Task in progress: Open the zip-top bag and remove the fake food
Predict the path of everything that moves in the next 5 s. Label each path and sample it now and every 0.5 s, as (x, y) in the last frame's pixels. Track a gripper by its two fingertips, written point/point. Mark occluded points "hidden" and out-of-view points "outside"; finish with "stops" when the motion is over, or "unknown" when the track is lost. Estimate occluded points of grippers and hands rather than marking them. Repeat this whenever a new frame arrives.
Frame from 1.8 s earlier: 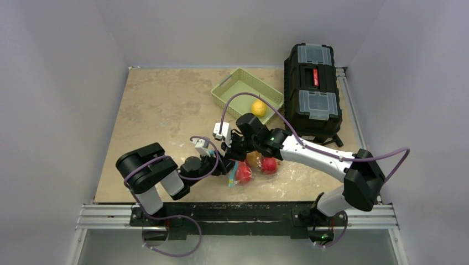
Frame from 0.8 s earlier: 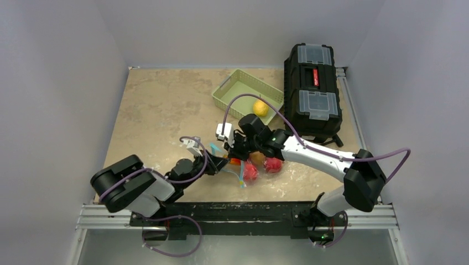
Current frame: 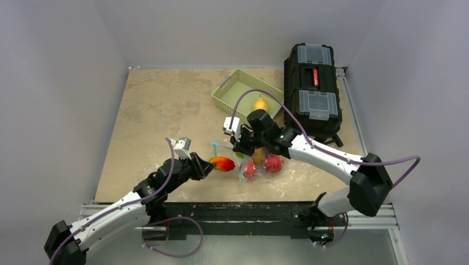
red-orange mango: (221, 164) (214, 155) (206, 147) (210, 127) (218, 106) (228, 94) (234, 92) (235, 96) (232, 104) stops
robot's left gripper: (212, 164)/(214, 164) (203, 160)/(206, 161) (195, 149)/(198, 150) (198, 128)/(201, 127) (210, 104)/(213, 104) (221, 92)/(223, 91) (227, 92)/(229, 91) (230, 94)/(233, 92) (228, 95)/(236, 91) (220, 92)/(234, 86) (201, 113)/(218, 110)

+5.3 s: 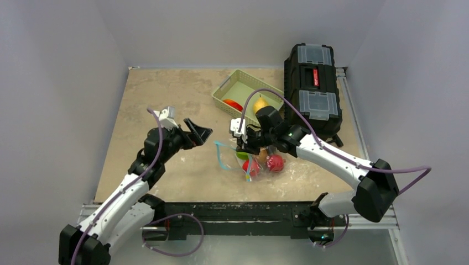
robot's left gripper: (197, 133)/(211, 130) (204, 158)/(214, 154) (213, 160)/(224, 162) (223, 160)/(232, 163) (230, 157)/(237, 159) (237, 158)/(243, 160) (243, 161)/(250, 164) (243, 164)/(252, 167) (241, 165)/(253, 167) (242, 164)/(254, 168) (242, 157)/(255, 164)

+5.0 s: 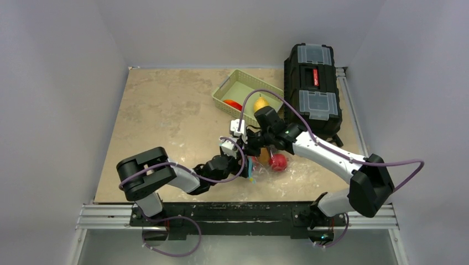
red tomato: (251, 164) (247, 163) (243, 163) (236, 164) (228, 163) (220, 151) (217, 129) (221, 114) (229, 103) (235, 100) (236, 98)
robot's left gripper: (242, 157)/(255, 163) (243, 157)/(253, 162) (238, 155)/(248, 161) (234, 157)/(243, 163) (225, 158)/(234, 166) (214, 146)/(224, 152) (210, 125)/(221, 127) (213, 108)/(224, 106) (225, 100)/(234, 95) (231, 98)/(238, 92) (231, 98)/(238, 91)

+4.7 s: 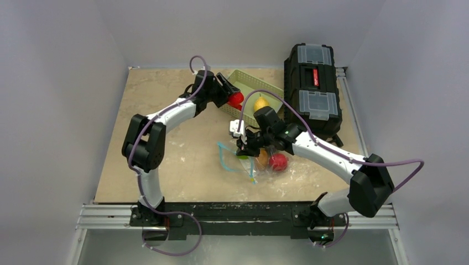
red tomato: (236, 98) (235, 98) (253, 94) stops
yellow pear: (261, 105) (261, 105) (270, 104) (267, 103) stops
robot's left gripper: (231, 97)/(239, 90) (231, 98)/(239, 90) (230, 97)/(241, 86) (221, 96)/(235, 87) (205, 115)/(220, 111) (205, 137)/(215, 133) (219, 155)/(227, 154) (225, 158)/(234, 157) (227, 158)/(236, 157) (227, 157)/(236, 155) (231, 161)/(237, 158)

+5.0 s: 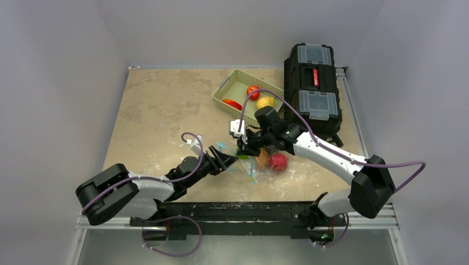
green fake fruit: (244, 154) (244, 154) (244, 154) (245, 154) (245, 154) (245, 154) (246, 154) (246, 153) (247, 153) hidden (255, 147)
robot's left gripper: (231, 161)/(237, 158) (232, 159)/(238, 156) (232, 160)/(239, 156) (235, 159)/(242, 153) (236, 158)/(243, 150) (235, 158)/(241, 148) (238, 151)/(240, 147) (242, 147)/(242, 147) (238, 149)/(238, 149) (242, 151)/(245, 145) (241, 152)/(247, 145)
robot's right gripper: (237, 154)/(237, 154) (237, 154)/(237, 154) (237, 154)/(237, 154) (237, 153)/(237, 153) (237, 152)/(237, 152) (237, 151)/(237, 151) (237, 152)/(237, 152) (237, 152)/(237, 152) (238, 152)/(238, 152) (239, 154)/(239, 150) (256, 141)/(259, 128)

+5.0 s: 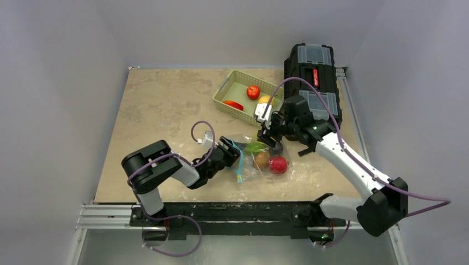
green fake fruit: (255, 147) (256, 148) (254, 149) (252, 150) (249, 149) (248, 149) (244, 146) (234, 147) (215, 144) (215, 122) (222, 101)
robot's left gripper: (241, 152)/(247, 145) (243, 150)/(249, 144) (244, 152)/(251, 144) (242, 152)/(248, 146) (240, 150)/(243, 146) (245, 150)/(248, 147) (239, 149)/(242, 146) (229, 150)/(233, 149) (210, 147)/(215, 146) (209, 124)/(215, 123) (219, 102)/(225, 100)
robot's right gripper: (257, 139)/(260, 128) (260, 144)/(262, 139) (257, 147)/(257, 145) (253, 149)/(253, 149) (254, 147)/(254, 147) (253, 147)/(253, 147) (254, 146)/(254, 146) (255, 144)/(255, 144) stops

